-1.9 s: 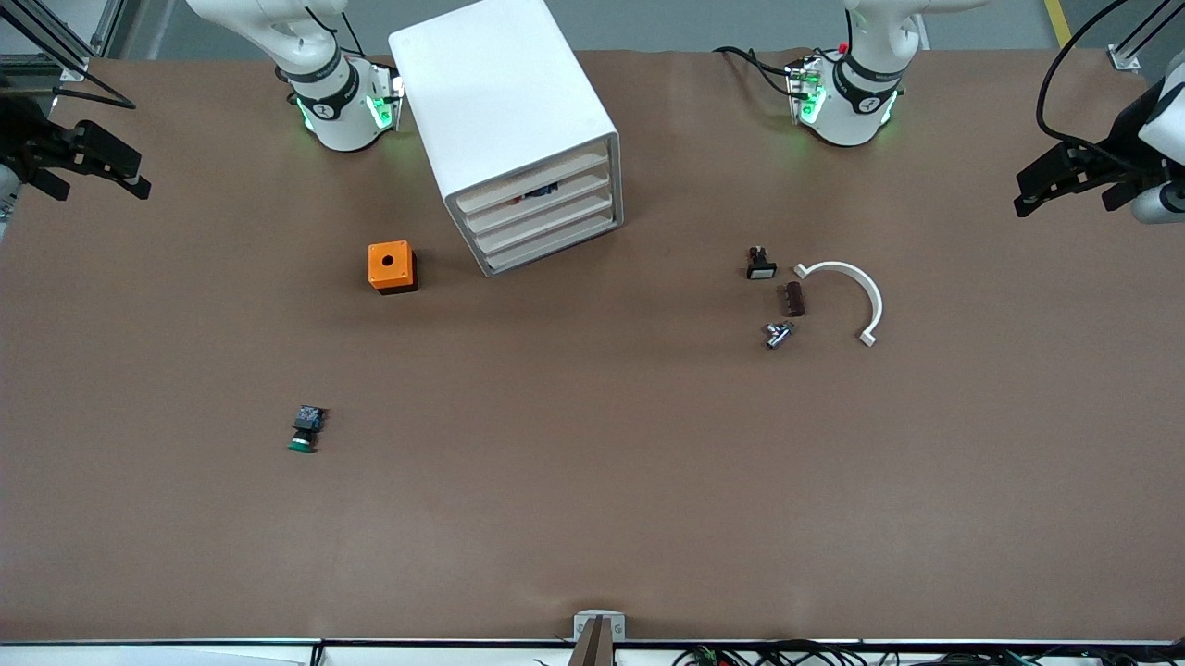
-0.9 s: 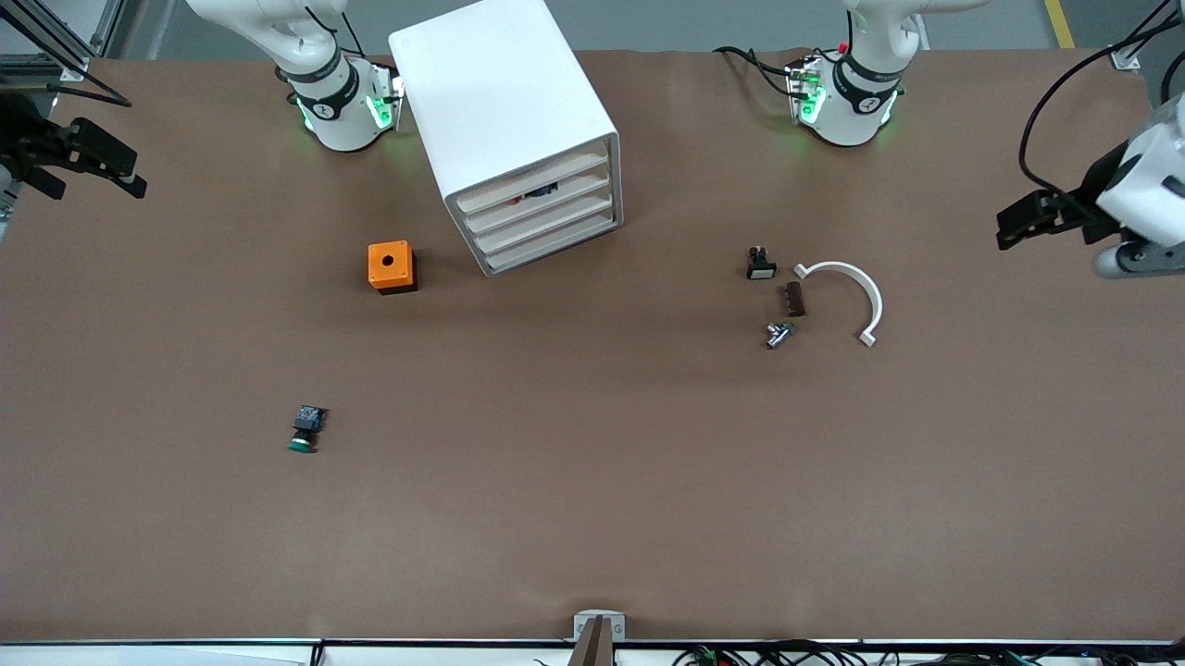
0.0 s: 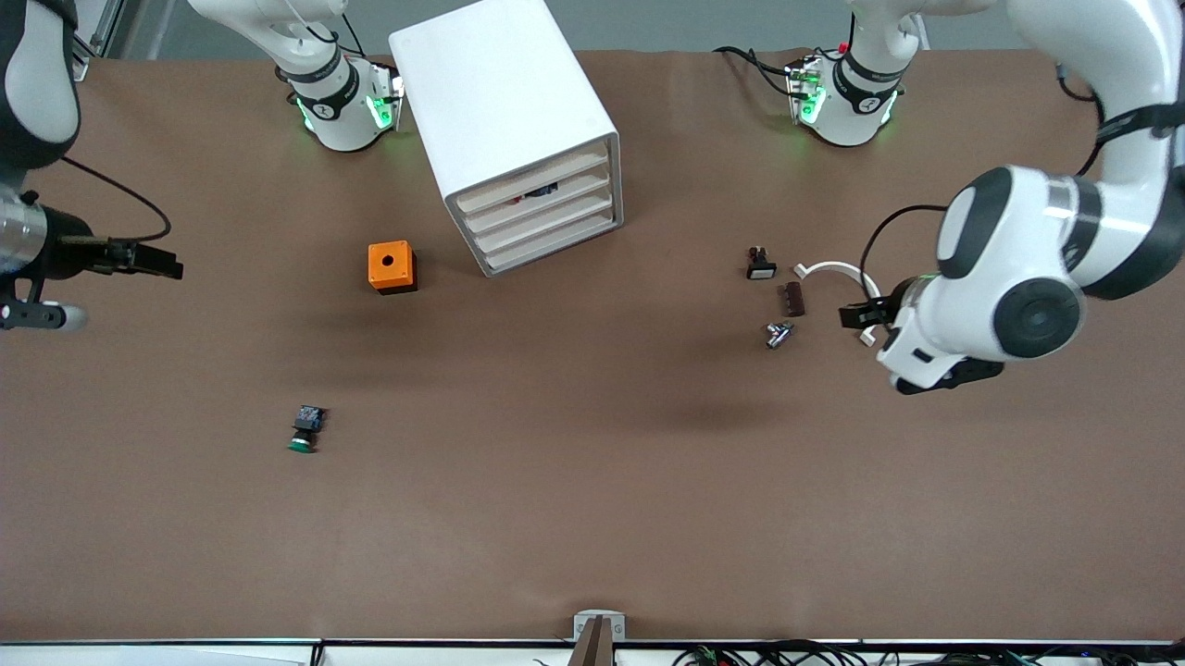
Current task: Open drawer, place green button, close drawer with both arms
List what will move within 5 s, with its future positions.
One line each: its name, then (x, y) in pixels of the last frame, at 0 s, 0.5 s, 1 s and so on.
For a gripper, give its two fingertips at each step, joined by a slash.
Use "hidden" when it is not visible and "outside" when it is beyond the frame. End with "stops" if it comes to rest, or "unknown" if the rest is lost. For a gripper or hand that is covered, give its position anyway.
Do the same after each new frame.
green push button: (307, 429) (307, 429) (307, 429) (307, 429) (307, 429) (307, 429) (307, 429) (309, 429) (331, 412) (398, 376) (504, 324)
white drawer: (520, 178) (520, 178) (520, 178) (520, 178) (520, 178) (520, 178) (524, 184) (554, 239) (558, 252) stops
robot's left gripper: (855, 309)/(916, 294) (774, 327)/(822, 299) (666, 300)/(691, 257) (607, 267)/(612, 223) (576, 248)/(571, 221) (560, 232)/(553, 212) (556, 225)/(554, 220) (587, 286)/(586, 281) (604, 315)/(599, 291) (653, 377)/(646, 334) (736, 430)/(723, 377)
robot's right gripper: (115, 267)/(179, 270) (126, 310)/(182, 321) (187, 371)/(236, 383) (249, 405)/(296, 416) (263, 414)/(308, 424) (283, 415)/(326, 425) (297, 417)/(330, 426) (306, 419)/(325, 424) (321, 402)/(340, 412) (409, 358)/(425, 374) (515, 308)/(529, 326)

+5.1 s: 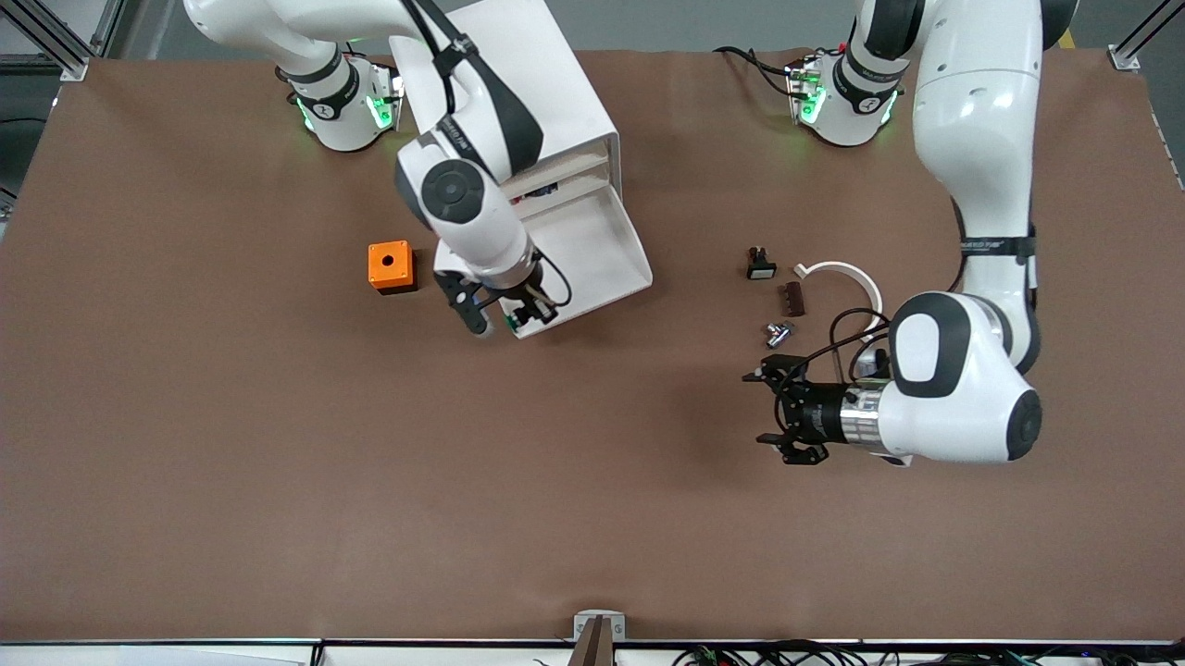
green push button: (526, 313) (552, 289) (563, 287) (568, 283) (568, 283) (568, 283) (559, 270) hidden hidden hidden hidden
white drawer: (559, 255) (559, 255) (559, 255) (559, 255) (559, 255) (559, 255) (548, 238) (539, 218) (529, 197) (520, 178) (520, 178)
robot's left gripper: (757, 435)/(744, 380) (799, 435)/(802, 373) (775, 415)/(801, 362) (713, 390)/(759, 357) (641, 365)/(689, 345) (594, 338)/(640, 323) (562, 306)/(607, 290) (536, 263)/(578, 246) (534, 247)/(575, 227) (617, 342)/(658, 310) (762, 392)/(810, 357)
robot's right gripper: (533, 298)/(547, 315) (560, 272)/(572, 290) (569, 275)/(579, 292) (574, 267)/(587, 289) (562, 277)/(588, 315) (437, 346)/(478, 377) (268, 358)/(319, 378) (151, 324)/(208, 340) (87, 304)/(152, 316) (52, 306)/(123, 317) (49, 285)/(121, 295)

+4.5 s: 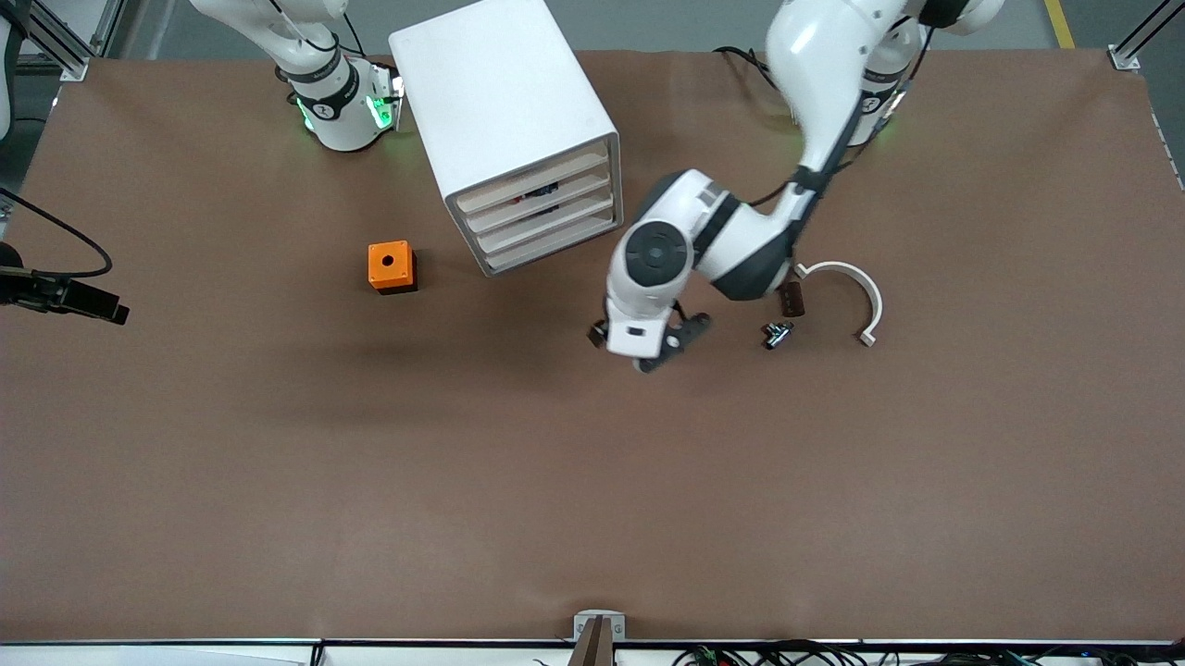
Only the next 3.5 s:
robot's left gripper: (610, 337)/(651, 306) (755, 391)/(802, 357) (914, 350)/(975, 323) (982, 288)/(1053, 270) (1003, 234)/(1077, 221) (998, 223)/(1072, 212) (997, 221)/(1071, 210) (981, 216)/(1057, 209)
robot's right gripper: (53, 306)/(123, 317) (49, 287)/(122, 298) (44, 235)/(118, 243) (36, 205)/(110, 212) stops

